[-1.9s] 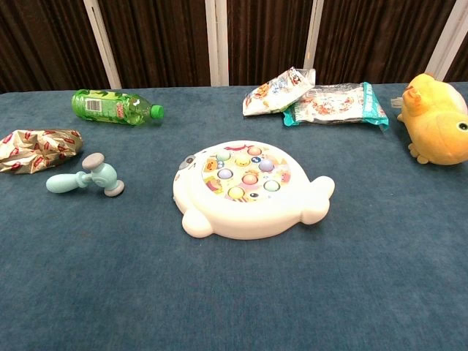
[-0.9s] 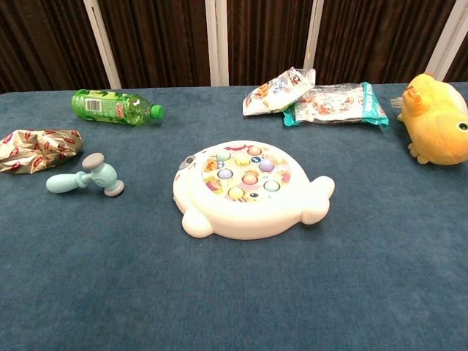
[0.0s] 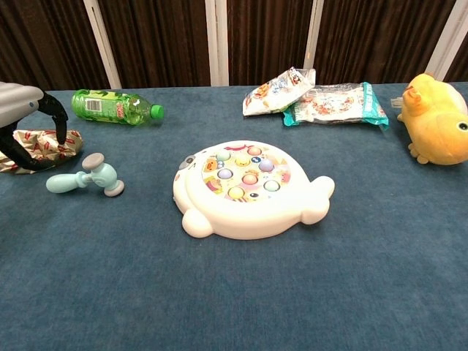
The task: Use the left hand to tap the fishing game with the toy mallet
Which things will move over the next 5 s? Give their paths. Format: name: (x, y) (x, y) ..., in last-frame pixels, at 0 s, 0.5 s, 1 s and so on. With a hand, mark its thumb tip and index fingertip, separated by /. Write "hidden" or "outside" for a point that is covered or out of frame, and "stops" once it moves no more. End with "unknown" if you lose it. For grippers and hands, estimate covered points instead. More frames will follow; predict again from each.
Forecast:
light blue toy mallet: (88, 178) (88, 178) (88, 178) (88, 178) (88, 178) (88, 178) (89, 176) (100, 164) (121, 137) (162, 109) (188, 110)
left robot hand: (53, 163)/(61, 143) (67, 174)/(72, 157) (85, 181)/(91, 158) (90, 180)/(97, 158) (88, 181)/(94, 160) (88, 184)/(94, 163) (90, 182)/(88, 167) (101, 170)/(96, 158) (121, 143)/(115, 132) (163, 115)/(157, 103) (191, 114)/(184, 105)

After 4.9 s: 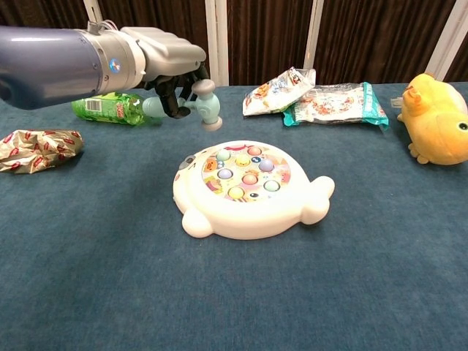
light blue toy mallet: (186, 106) (196, 125) (198, 130) (201, 133) (205, 128) (219, 128) (219, 134) (219, 138) (194, 122) (123, 142) (83, 176)
left robot hand: (189, 110)/(182, 101) (198, 130)/(192, 120) (200, 135)/(195, 124) (202, 137)/(198, 125) (207, 132)/(203, 121) (221, 133)/(217, 122) (221, 138)/(217, 127) (221, 143)/(218, 130) (196, 126)/(191, 114) (124, 147)/(119, 134) (84, 183)/(79, 168)

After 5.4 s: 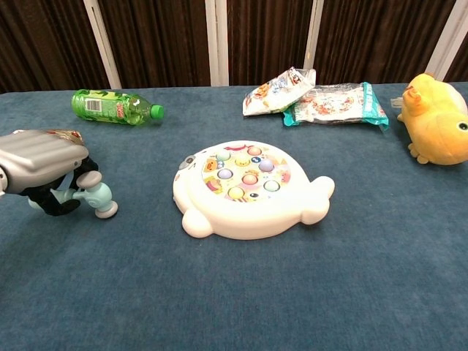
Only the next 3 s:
light blue toy mallet: (78, 196) (79, 199) (75, 205) (77, 201) stops
left robot hand: (79, 203)/(74, 189) (80, 205)/(74, 192) (68, 213)/(85, 188) (71, 205)/(87, 179) (71, 197)/(86, 171) (67, 193)/(83, 166) outside

